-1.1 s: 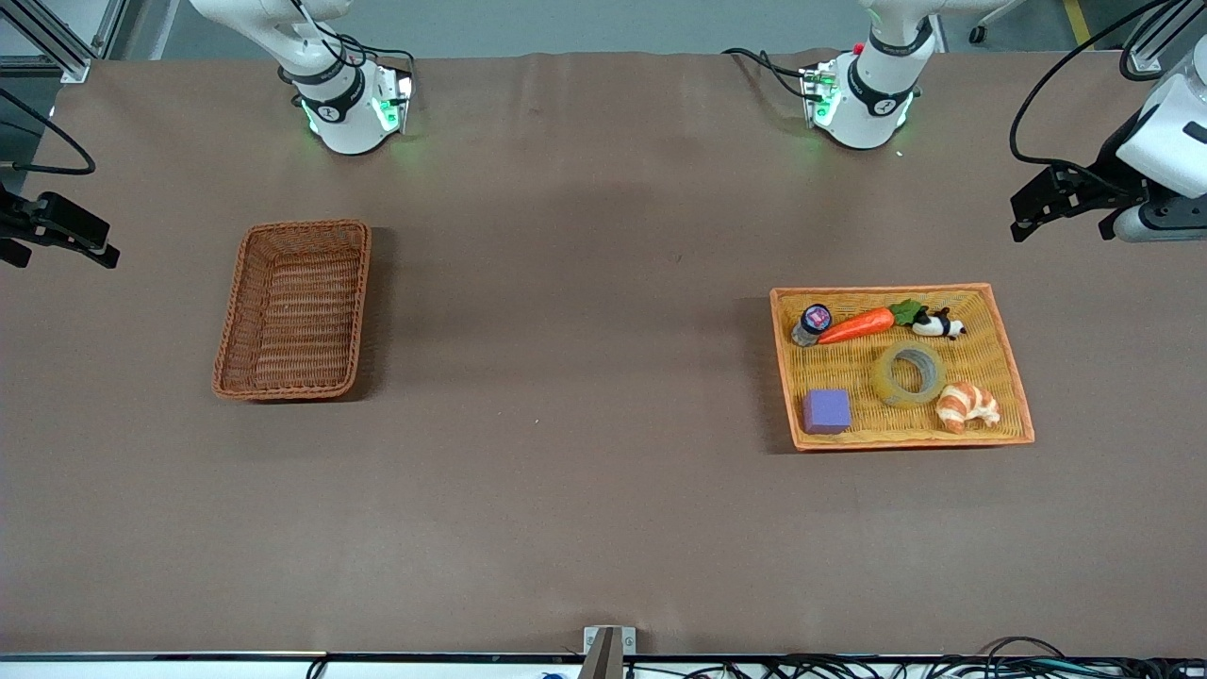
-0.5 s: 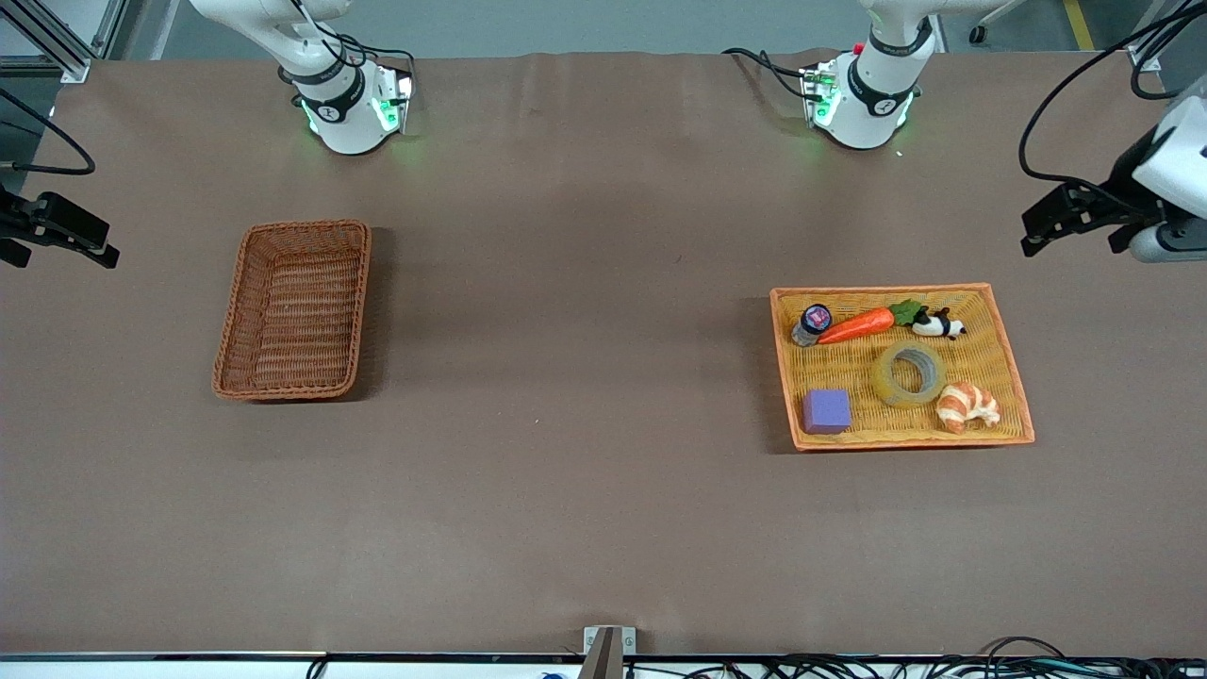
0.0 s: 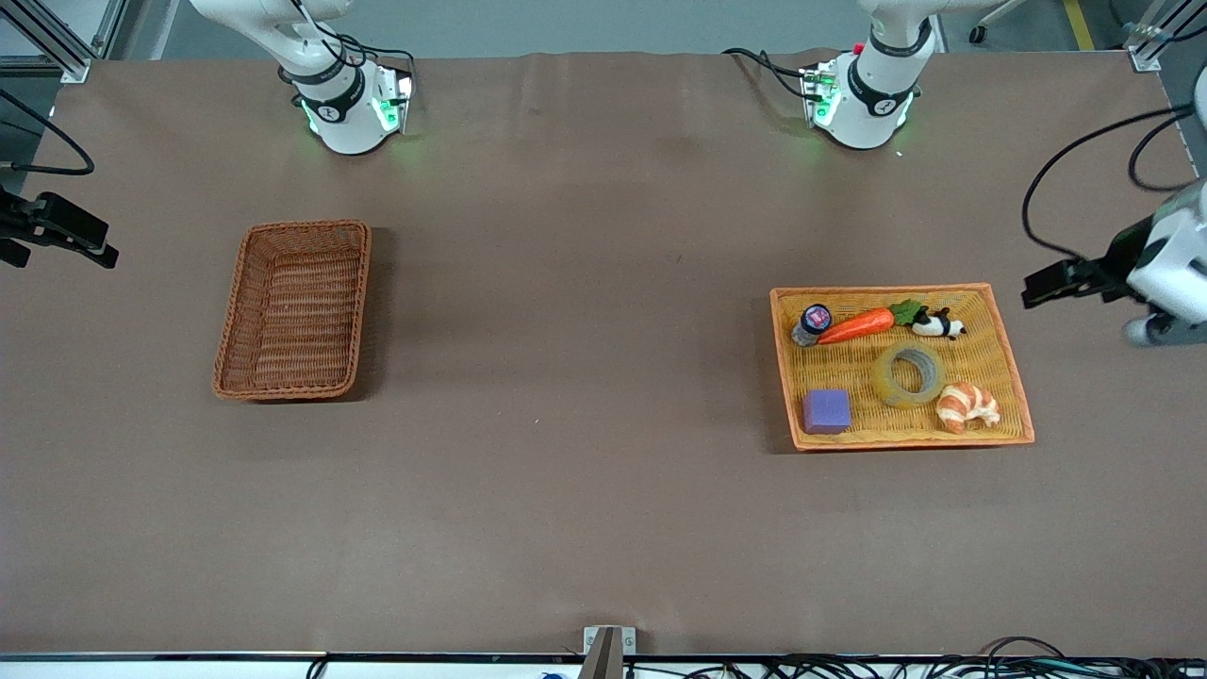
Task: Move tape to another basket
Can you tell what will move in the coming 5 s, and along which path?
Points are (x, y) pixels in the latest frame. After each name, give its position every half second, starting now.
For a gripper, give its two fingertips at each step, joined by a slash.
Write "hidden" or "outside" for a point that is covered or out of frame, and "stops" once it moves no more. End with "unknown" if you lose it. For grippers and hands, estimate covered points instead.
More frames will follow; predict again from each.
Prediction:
yellowish tape roll: (907, 375) (907, 375) (909, 380) (912, 384) (849, 381) (708, 367) (615, 361) (556, 360) stops
robot's left gripper: (1027, 302)/(1099, 297) (943, 374)/(999, 370) (918, 372)/(962, 366) (925, 371)/(941, 369) (934, 385)/(946, 384) (777, 360)/(791, 360) (596, 357)/(607, 354) (562, 348)/(589, 340) (660, 394)/(714, 373) (855, 392)/(925, 357) (1003, 338)/(1086, 307)
robot's right gripper: (30, 260)/(112, 261) (30, 260)/(112, 261) (30, 260)/(112, 261) (30, 260)/(112, 261) (30, 260)/(112, 261) (30, 260)/(112, 261) (29, 260)/(111, 261) (29, 260)/(111, 261) (122, 279)/(200, 270) (418, 336)/(482, 324) (513, 371)/(566, 364)

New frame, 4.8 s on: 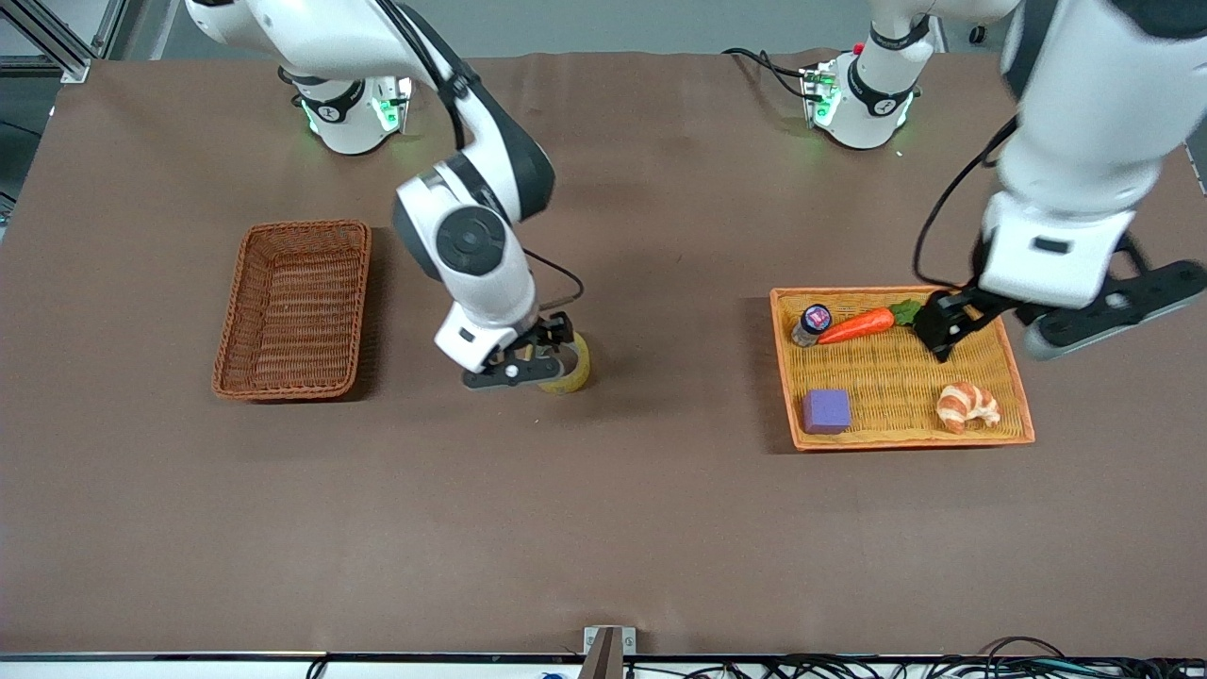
yellowish tape roll: (556, 360) (556, 360) (556, 360) (556, 360) (558, 359) (558, 358) (422, 359) (280, 340) (270, 316) (293, 305) (304, 302)
robot's left gripper: (939, 356)/(1017, 324) (1007, 326)/(1088, 296) (993, 290)/(1076, 263) (1015, 263)/(1094, 242) (1045, 248)/(1125, 234) (1042, 241)/(1120, 228) (1042, 242)/(1121, 230) (1055, 251)/(1132, 238) stops
robot's right gripper: (494, 354)/(551, 345) (510, 378)/(560, 371) (515, 371)/(563, 362) (520, 363)/(567, 352) (526, 362)/(556, 355) (534, 366)/(545, 364) (410, 359)/(424, 358) (208, 346)/(223, 343) (243, 320)/(256, 317) (266, 314)/(278, 311) (271, 312)/(284, 309)

